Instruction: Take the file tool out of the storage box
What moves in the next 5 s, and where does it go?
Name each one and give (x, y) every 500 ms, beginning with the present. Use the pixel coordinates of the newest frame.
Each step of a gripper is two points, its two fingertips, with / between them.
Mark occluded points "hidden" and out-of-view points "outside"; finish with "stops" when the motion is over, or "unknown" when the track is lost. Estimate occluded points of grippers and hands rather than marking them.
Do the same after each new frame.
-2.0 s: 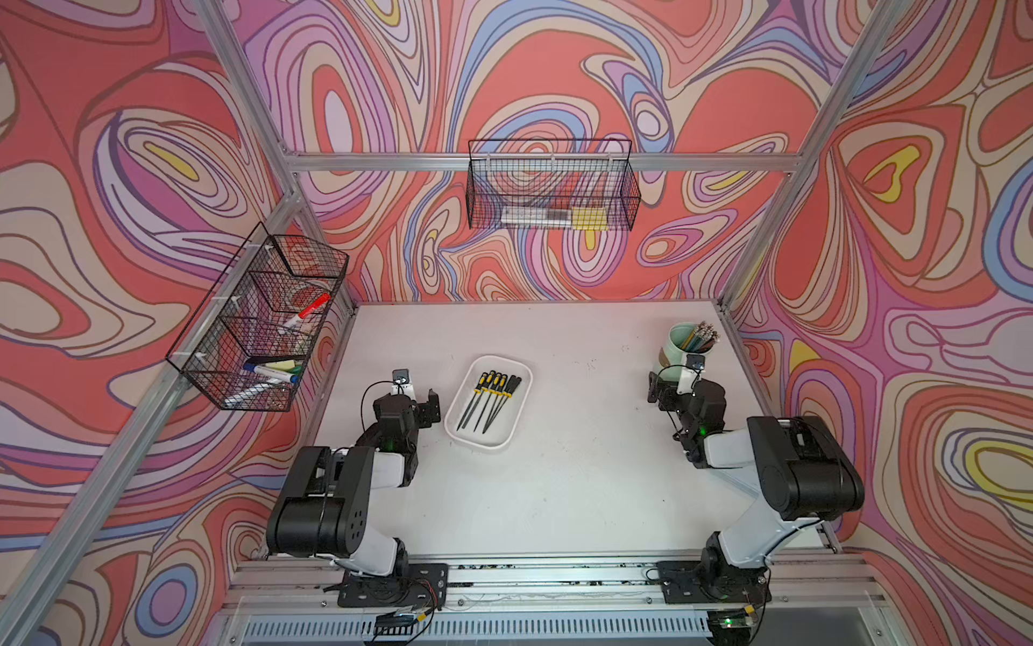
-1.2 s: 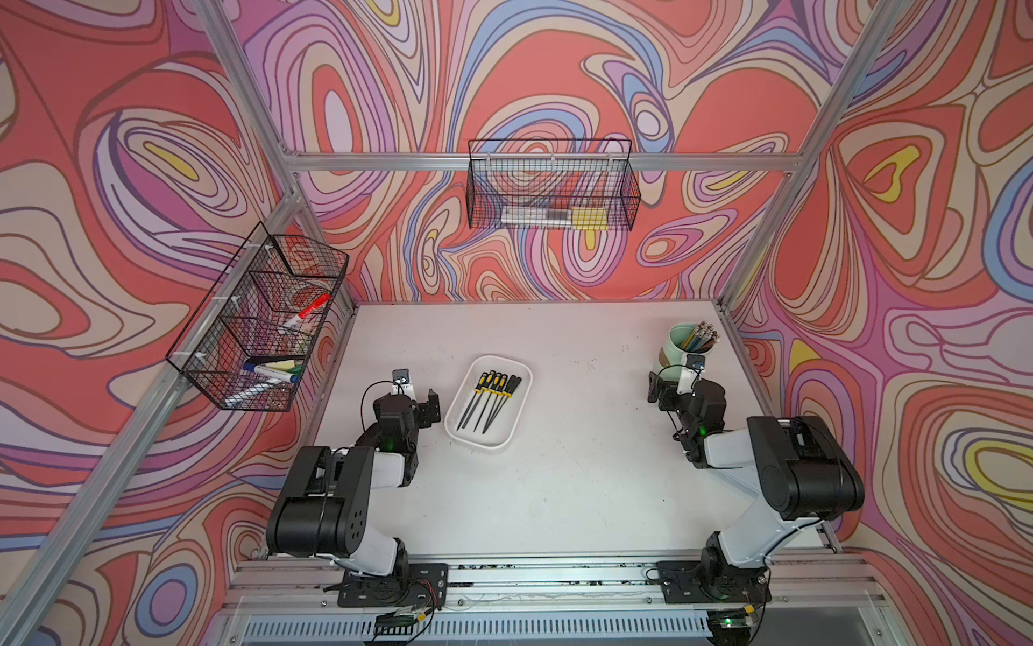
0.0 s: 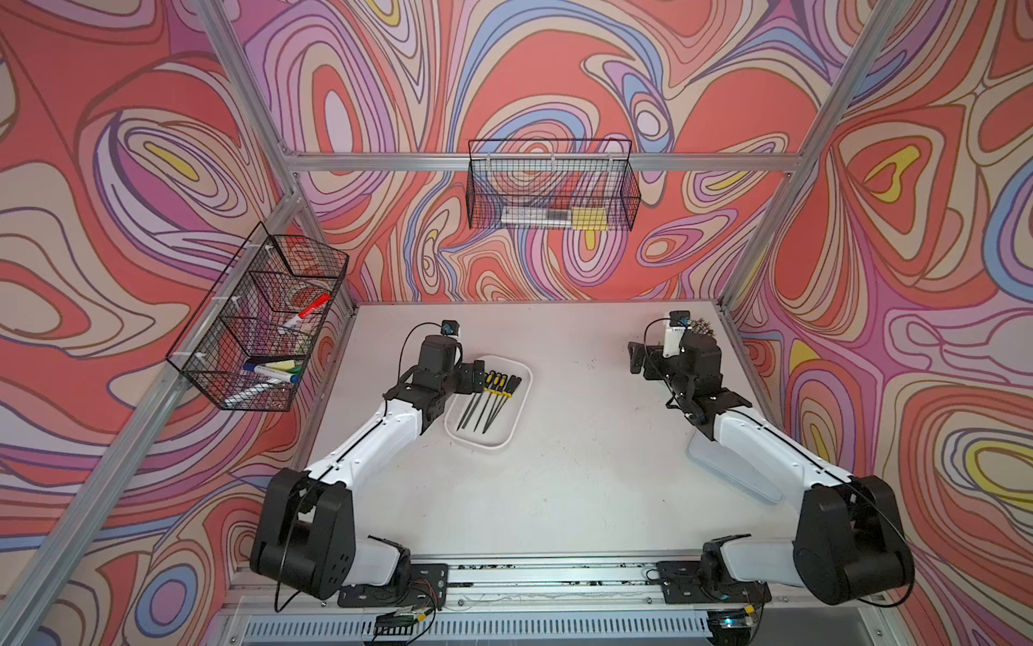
file with black and yellow handle: (478, 399) (478, 399) (478, 399) (478, 399) (478, 399) (478, 399) (481, 401) (481, 401) (483, 401) (479, 389) (512, 392)
robot's left gripper: (442, 363)/(480, 366) (472, 360)/(496, 364) (485, 377)/(499, 379) (487, 377)/(497, 379) (488, 373)/(496, 375) (487, 375)/(495, 377) (491, 377)/(498, 378) (492, 377)/(499, 379) (490, 380)/(496, 381) (495, 353)/(501, 353) (507, 354)/(512, 352)
robot's right gripper: (630, 345)/(670, 345) (623, 360)/(659, 359) (620, 372)/(655, 370) (621, 376)/(655, 374) (620, 377)/(654, 376) (620, 378)/(654, 376) (620, 380)/(654, 378) (620, 381)/(654, 380) (621, 379)/(655, 377) (609, 384)/(633, 382) (555, 413)/(568, 409)

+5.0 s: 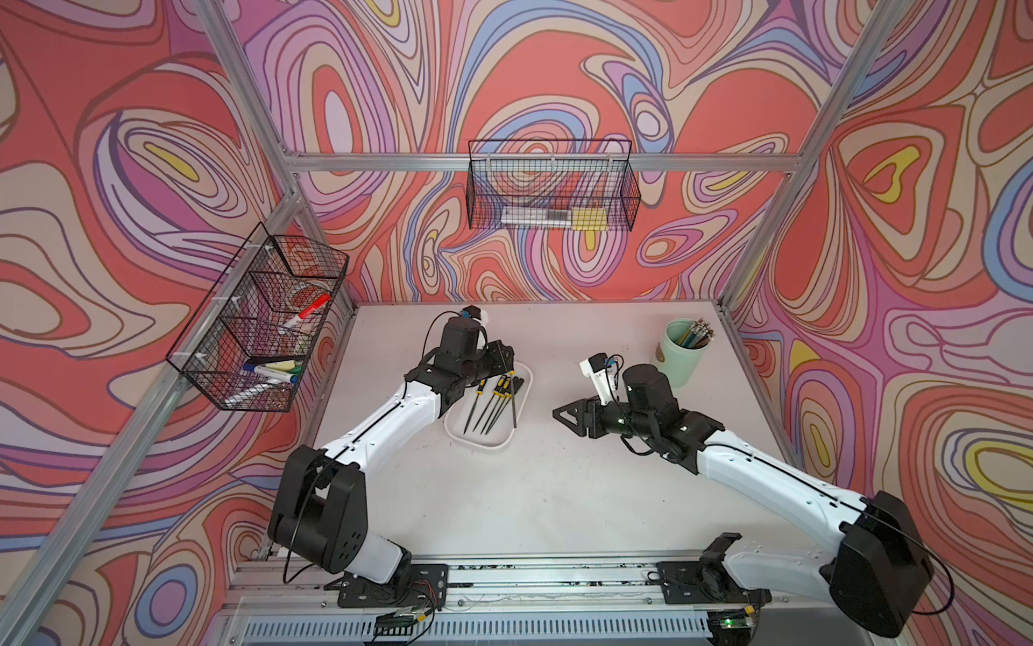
file with black and yellow handle: (512, 392) (522, 396) (527, 398) (528, 399) (535, 396) (583, 388) (615, 404) (617, 414) stops
robot's left gripper: (507, 354)/(513, 352) (516, 358)/(522, 356) (520, 359)/(525, 357) (520, 359)/(525, 357) (514, 364)/(539, 356) (489, 366)/(528, 366) (474, 397)/(513, 400) (470, 398)/(510, 402) (470, 401)/(509, 405) (472, 396)/(510, 401) (489, 371)/(515, 376)
robot's right gripper: (555, 413)/(568, 409) (533, 418)/(542, 416) (527, 417)/(534, 415) (529, 417)/(530, 417) (537, 415)/(539, 415) (588, 414)/(590, 414) (623, 424)/(625, 424) (621, 434)/(623, 434) (620, 437)/(624, 437) (618, 425)/(629, 425) (593, 392)/(628, 391)

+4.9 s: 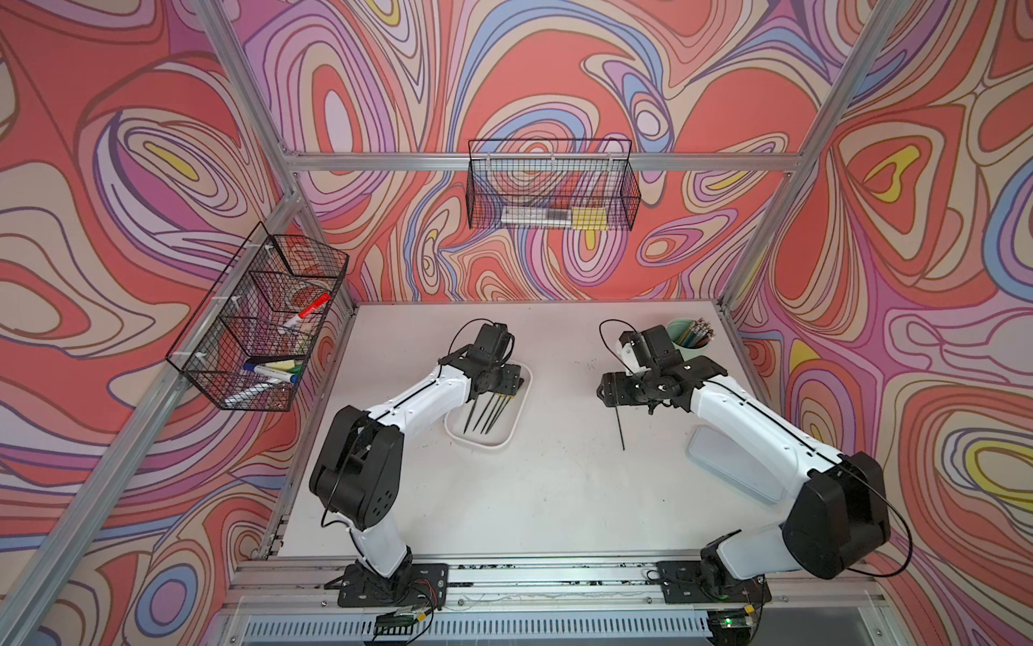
file with black and yellow handle: (475, 402) (475, 402) (475, 402) (475, 401) (479, 403) (491, 401) (507, 401) (517, 398) (520, 396) (523, 395) (529, 395)
robot's left gripper: (487, 374)/(515, 379) (484, 375)/(502, 378) (477, 379)/(492, 381) (480, 380)/(492, 381) (483, 380)/(489, 381) (489, 363)/(496, 363) (500, 367)/(506, 365) (508, 368)/(513, 365) (511, 367)/(516, 364) (513, 365)/(517, 362) (511, 371)/(532, 357)
robot's right gripper: (599, 393)/(629, 392) (586, 397)/(621, 395) (585, 395)/(620, 393) (586, 400)/(621, 399) (586, 403)/(621, 401) (575, 403)/(599, 402) (529, 422)/(542, 419) (527, 418)/(536, 416) (525, 414)/(528, 413) (526, 412)/(527, 412) (533, 411)/(535, 410)

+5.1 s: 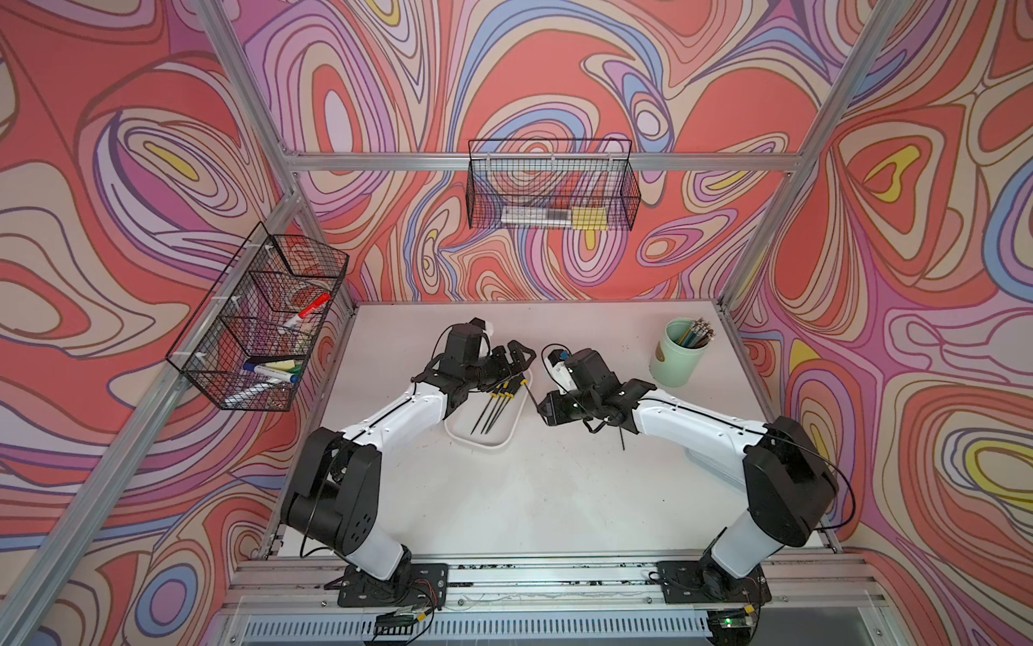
file with black and yellow handle: (531, 396) (548, 413) (574, 422) (587, 425) (587, 425) (589, 424) (594, 422) (596, 422) (596, 422) (596, 422) (607, 414)
robot's left gripper: (509, 371)/(535, 355) (502, 372)/(533, 360) (502, 374)/(530, 363) (498, 380)/(527, 370) (496, 383)/(525, 374) (487, 386)/(518, 382) (481, 392)/(513, 389) stops
robot's right gripper: (539, 410)/(541, 409) (568, 404)/(569, 403) (565, 422)/(575, 419) (584, 428)/(593, 425) (588, 434)/(598, 433) (588, 433)/(595, 432) (599, 429)/(601, 428) (595, 429)/(603, 428) (594, 432)/(601, 431) (596, 433)/(599, 433) (607, 428)/(609, 428)

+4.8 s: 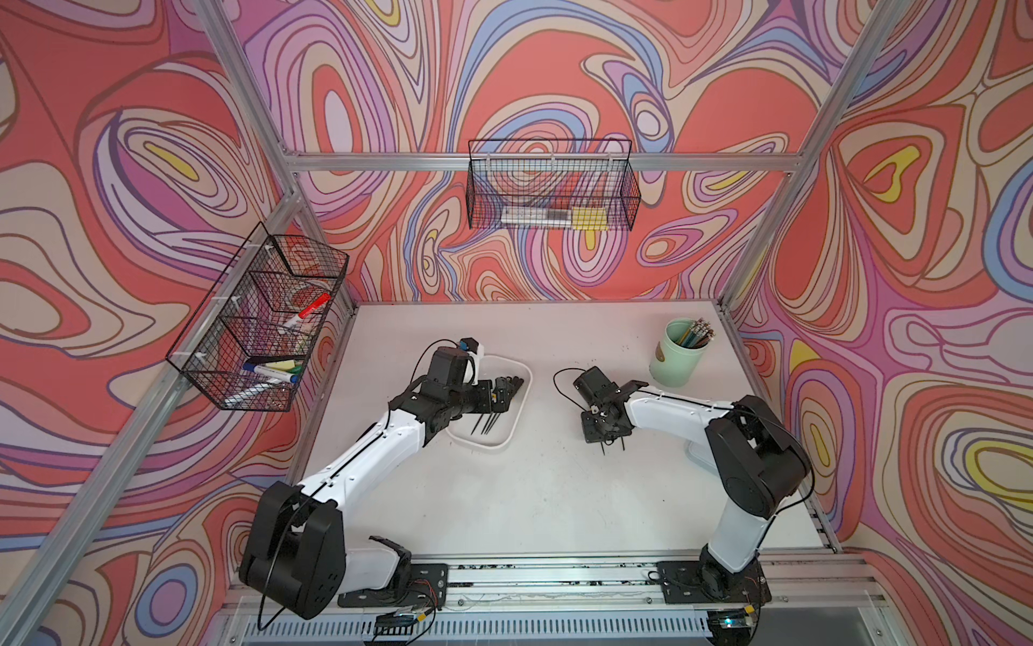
file with black and yellow handle: (596, 422) (623, 403) (633, 398) (633, 403) (634, 412) stops
robot's right gripper: (599, 432)/(601, 432) (627, 409)/(629, 409) (639, 407)/(641, 407) (635, 413)/(637, 413) (637, 424)/(639, 424) (636, 426)/(638, 426) (633, 417)/(641, 417) (620, 399)/(643, 400) (606, 401)/(642, 403) stops

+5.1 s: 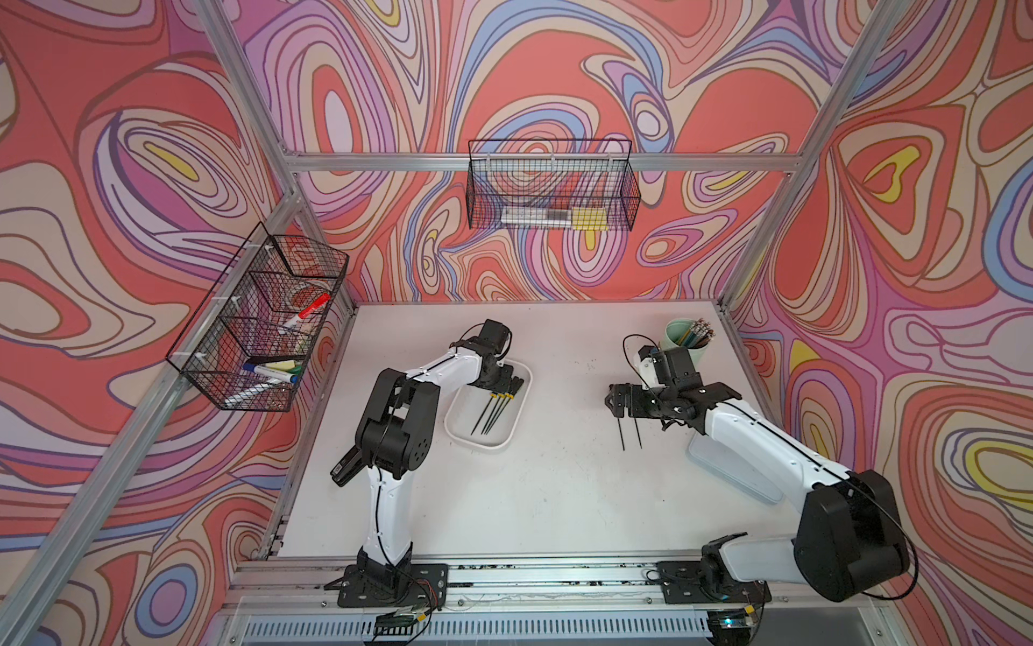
file with black and yellow handle: (487, 402) (491, 405) (492, 405) (511, 393) (523, 398) (528, 401) (533, 399) (538, 392) (569, 391) (592, 400) (600, 415)
robot's left gripper: (492, 381)/(504, 384) (491, 385)/(500, 387) (496, 386)/(502, 386) (510, 360)/(516, 358) (520, 372)/(525, 370) (525, 373)/(530, 370) (526, 372)/(531, 369) (524, 374)/(535, 368) (500, 383)/(534, 376) (490, 394)/(525, 391) (487, 400)/(522, 397)
robot's right gripper: (608, 401)/(644, 403) (608, 401)/(645, 403) (602, 403)/(636, 404) (553, 414)/(577, 409) (531, 413)/(547, 410) (527, 412)/(538, 409) (531, 411)/(534, 411) (538, 411)/(540, 410) (573, 406)/(575, 406) (596, 411)/(598, 411) (600, 425)/(602, 425)

